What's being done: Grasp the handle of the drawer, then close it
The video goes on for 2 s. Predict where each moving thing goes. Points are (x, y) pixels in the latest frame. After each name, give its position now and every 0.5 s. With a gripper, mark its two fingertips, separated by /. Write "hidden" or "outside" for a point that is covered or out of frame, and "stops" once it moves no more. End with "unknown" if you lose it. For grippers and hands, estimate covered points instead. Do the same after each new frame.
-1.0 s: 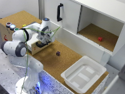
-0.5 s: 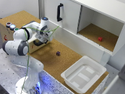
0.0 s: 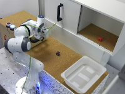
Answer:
wooden drawer with black handle: (30, 36) (26, 34) (24, 33) stops
gripper: (42, 37)/(41, 36) (39, 35)/(37, 34) (37, 34)/(35, 33) (37, 32)/(32, 28) (40, 33)/(35, 29)

